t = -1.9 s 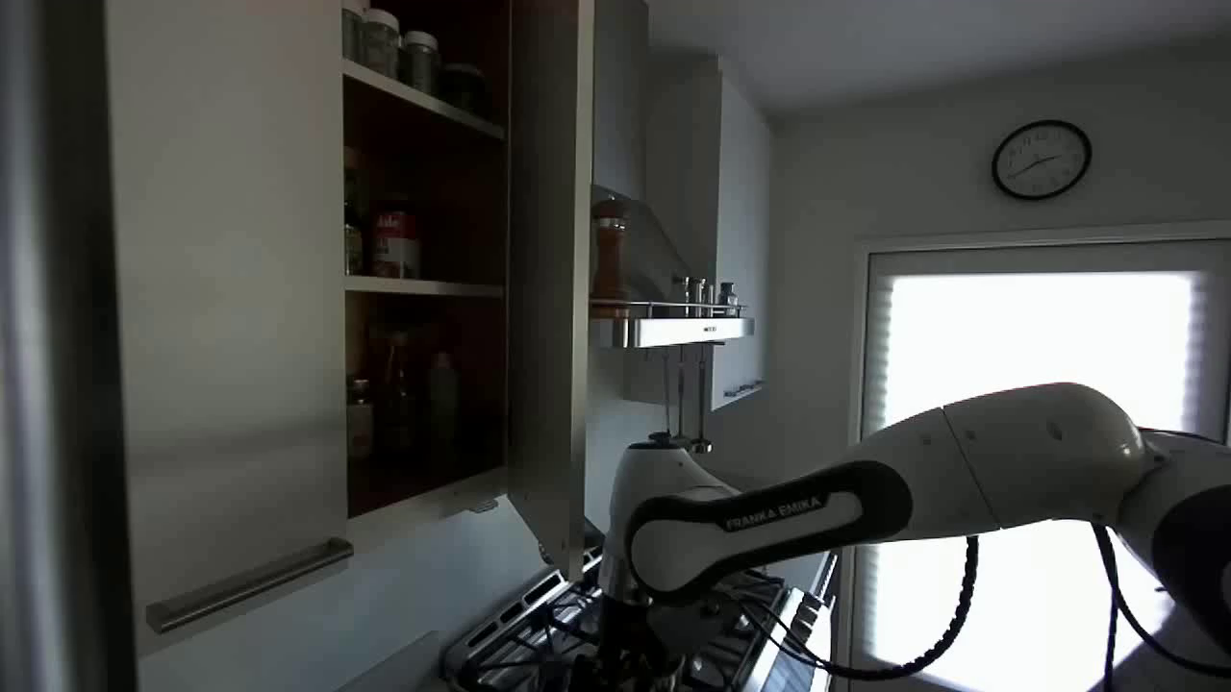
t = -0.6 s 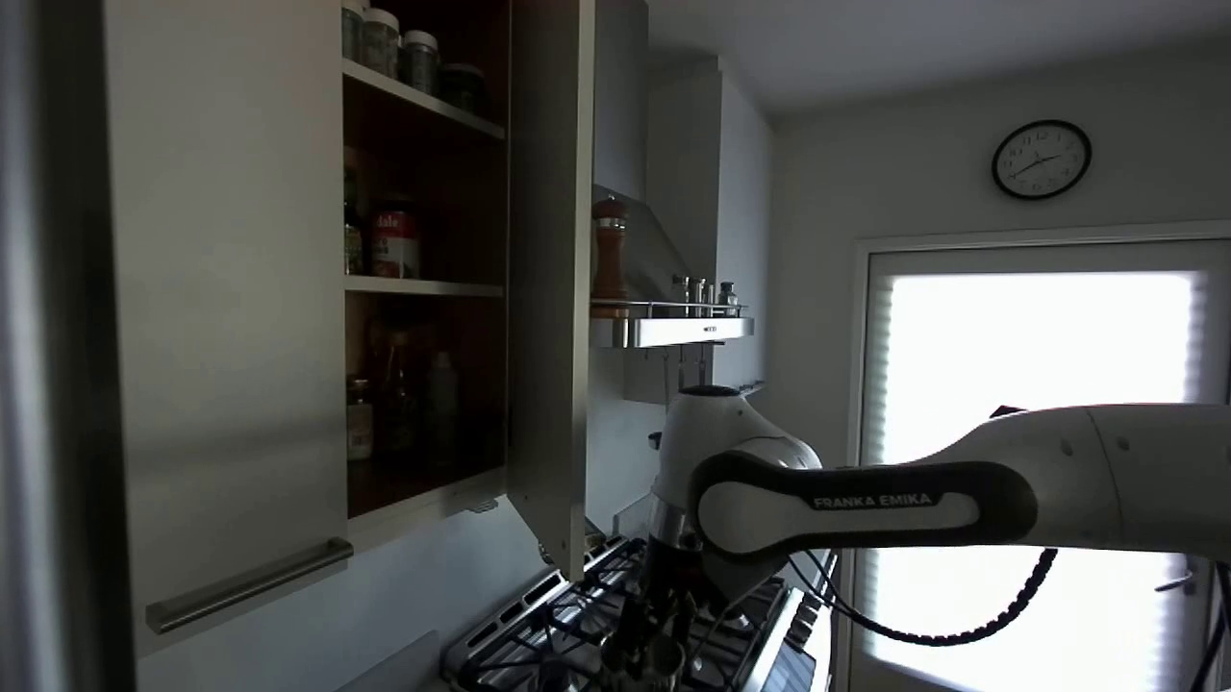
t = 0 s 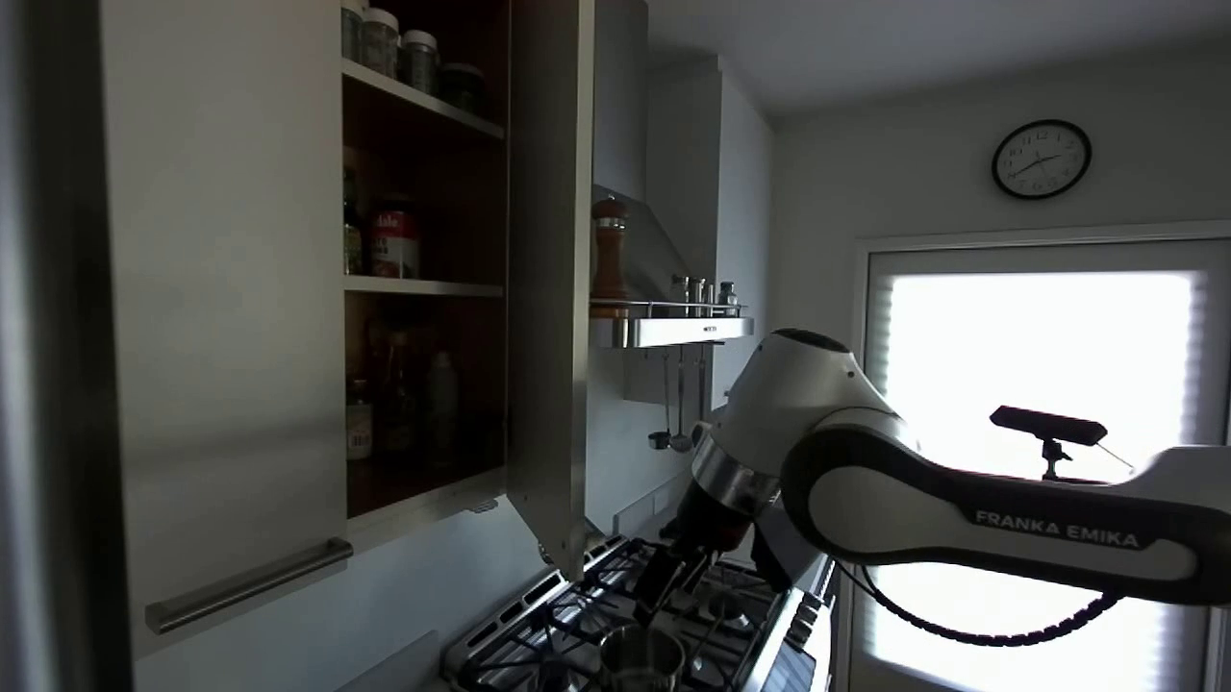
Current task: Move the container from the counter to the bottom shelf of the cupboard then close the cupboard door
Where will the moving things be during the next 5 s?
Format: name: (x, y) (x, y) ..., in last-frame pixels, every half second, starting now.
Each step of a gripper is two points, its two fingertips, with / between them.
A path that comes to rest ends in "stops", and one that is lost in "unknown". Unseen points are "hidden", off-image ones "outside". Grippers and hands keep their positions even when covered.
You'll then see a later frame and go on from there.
grey cupboard door: (550, 273) (550, 273) (550, 273) (550, 273) (552, 273) (561, 271) (575, 266) (590, 261) stops
gripper: (682, 589)/(641, 621) (639, 546)/(590, 571) (619, 521)/(566, 541) (608, 481)/(556, 497) (606, 452)/(555, 467) (623, 442)/(572, 458) (659, 442)/(609, 457) (683, 459)/(632, 474) (717, 519)/(666, 538) (698, 589)/(649, 609) (678, 629)/(628, 651)

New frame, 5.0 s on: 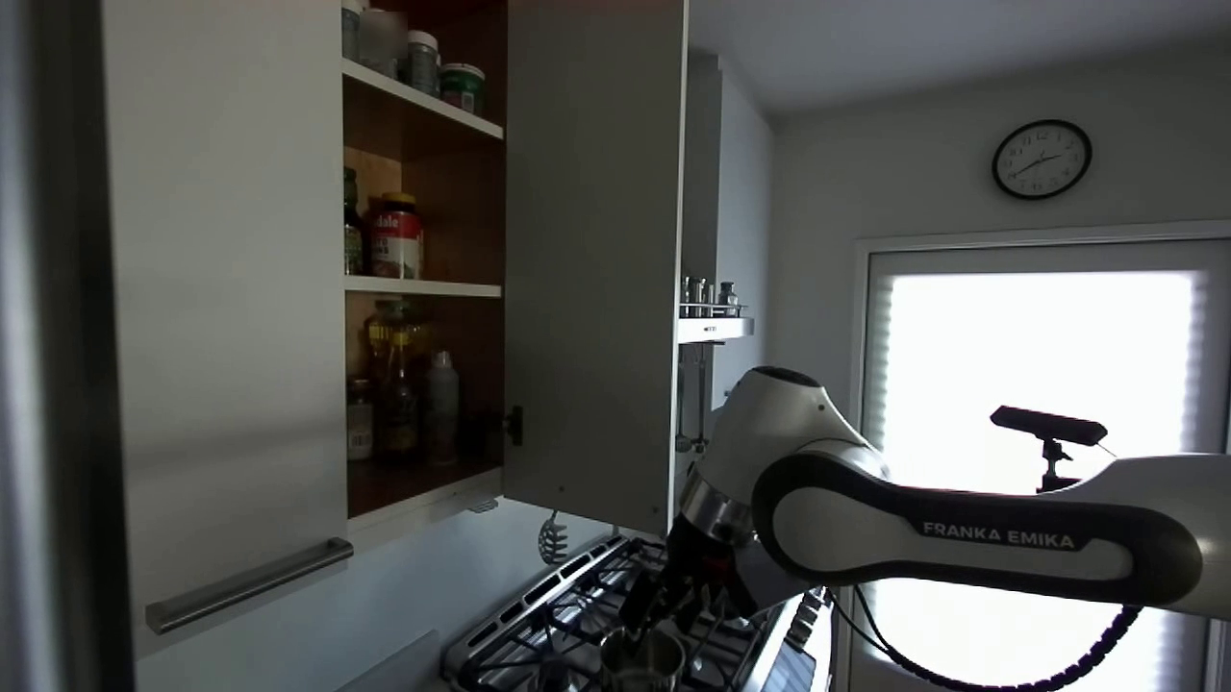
gripper: (678, 629)/(628, 651) (665, 644)/(613, 668) outside outside outside outside outside outside outside outside outside

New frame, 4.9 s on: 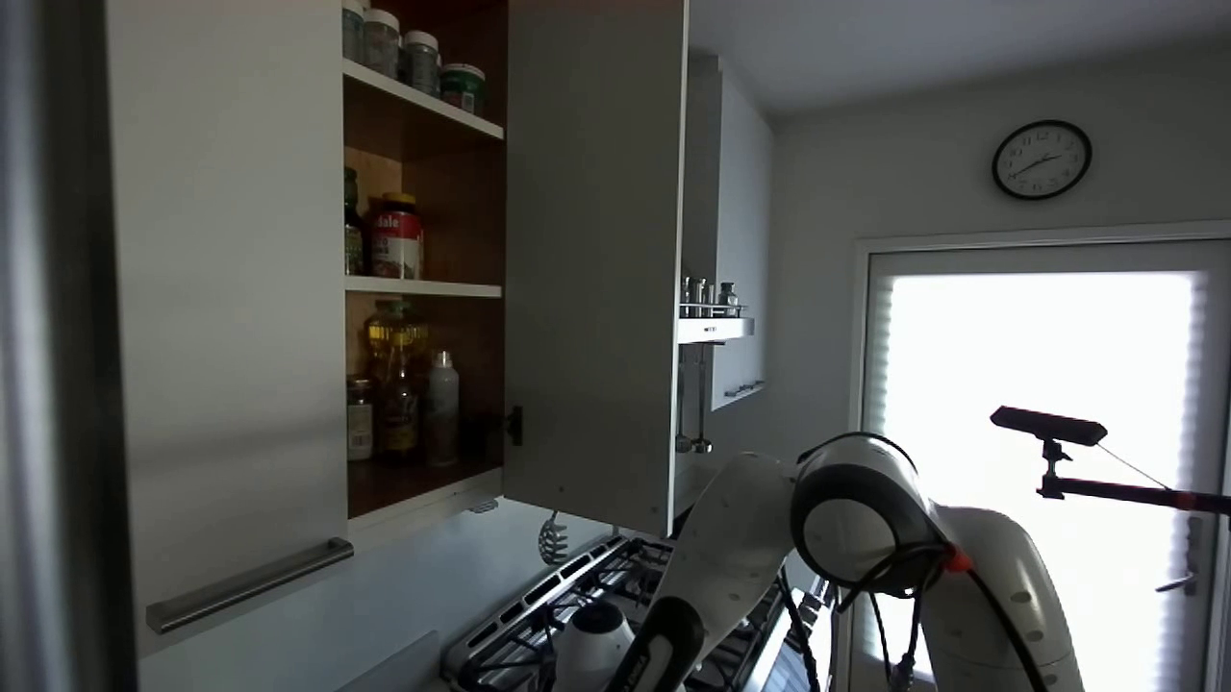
clear plastic container: hidden hidden hidden hidden (496, 688) (492, 666) (498, 593) (498, 550) (489, 510) (478, 467) (467, 432)
gripper: outside outside outside outside outside (533, 690)/(531, 690) (540, 603)/(539, 602) (542, 559)/(540, 558) (537, 532)/(535, 531) (520, 463)/(519, 462) (514, 435)/(512, 434)

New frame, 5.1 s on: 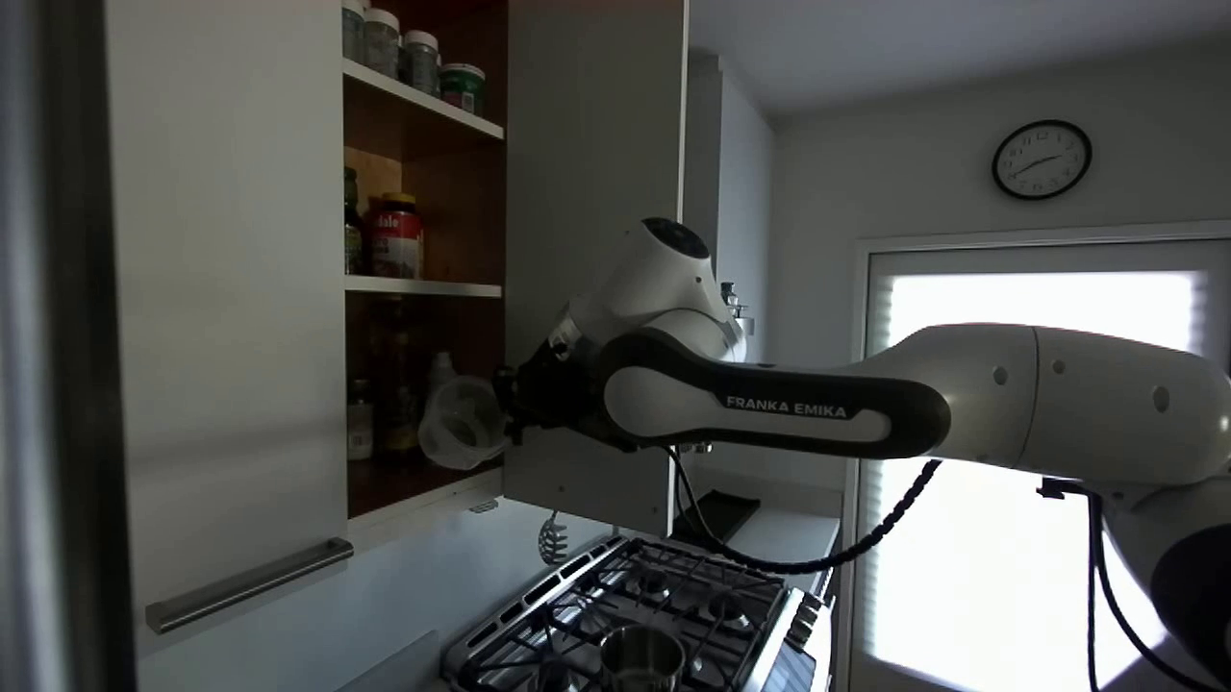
clear plastic container: (464, 423) (430, 437) (410, 440) (409, 425) (403, 425) (398, 437) (401, 450) stops
gripper: (512, 430)/(510, 430) (477, 439)/(475, 438) (459, 441)/(457, 440) (458, 426)/(456, 425) (451, 426)/(449, 425) (446, 437)/(445, 437) (443, 445)/(439, 444) (458, 443)/(420, 434) (466, 428)/(409, 412) (463, 393)/(407, 372) (471, 378)/(414, 354)

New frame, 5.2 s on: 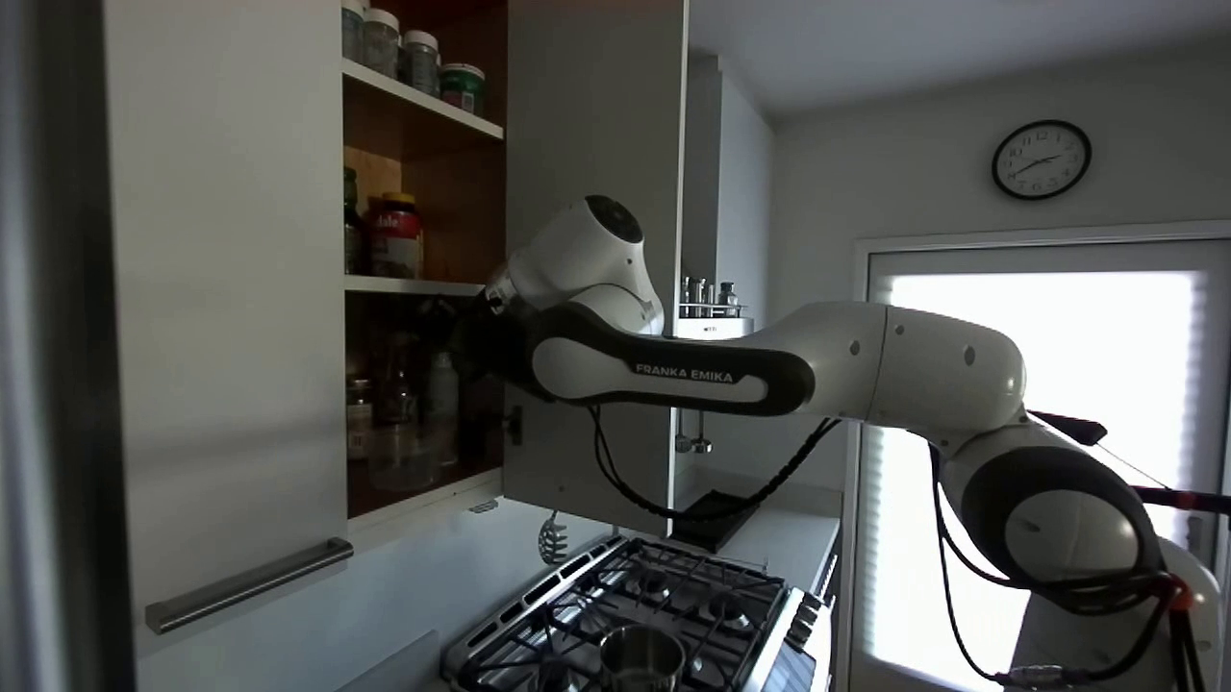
gripper: (472, 374)/(417, 348) (476, 376)/(422, 350) (494, 368)/(439, 347) (522, 361)/(469, 349) (560, 373)/(511, 366) (573, 388)/(526, 387) (641, 395)/(607, 407) (679, 404)/(651, 417) (677, 398)/(648, 413) (682, 396)/(651, 411) (687, 395)/(656, 410)

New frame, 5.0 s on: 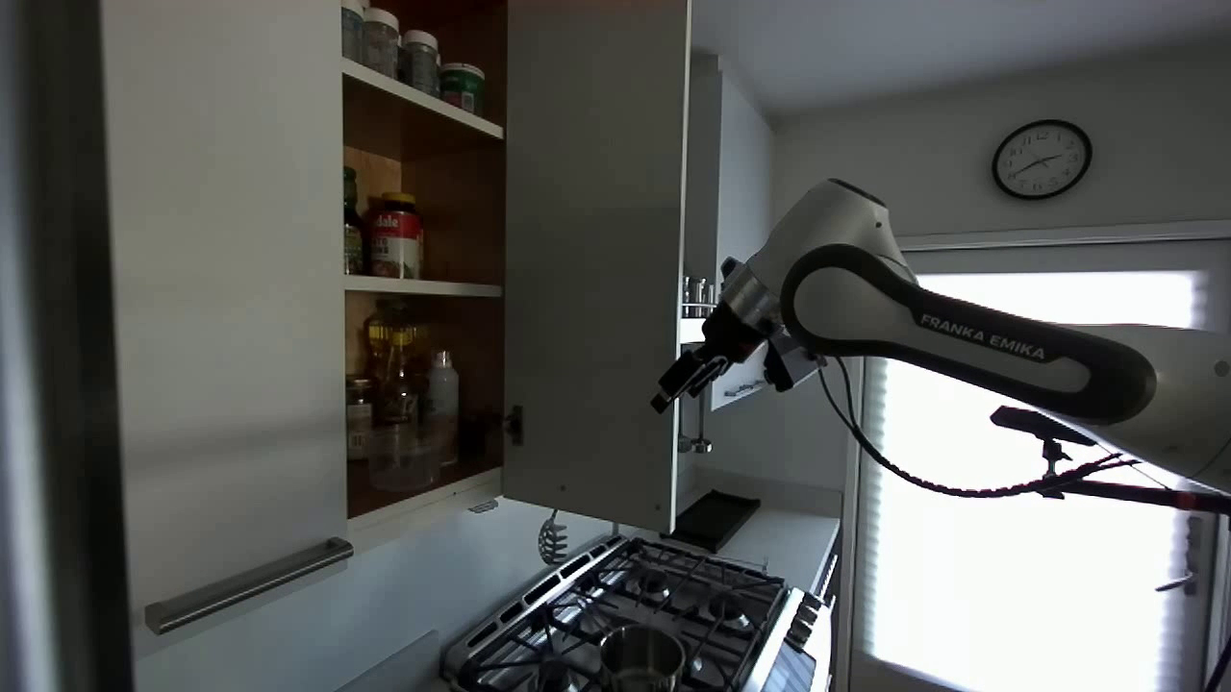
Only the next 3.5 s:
grey cupboard door: (594, 259) (593, 259) (583, 263) (560, 269) (526, 278) (494, 280) (462, 275) (443, 270)
gripper: (687, 395)/(656, 410) (672, 392)/(641, 405) (650, 389)/(620, 395) (602, 392)/(575, 389) (545, 398)/(515, 385) (502, 400)/(466, 387) (561, 384)/(531, 382) (608, 378)/(583, 384)

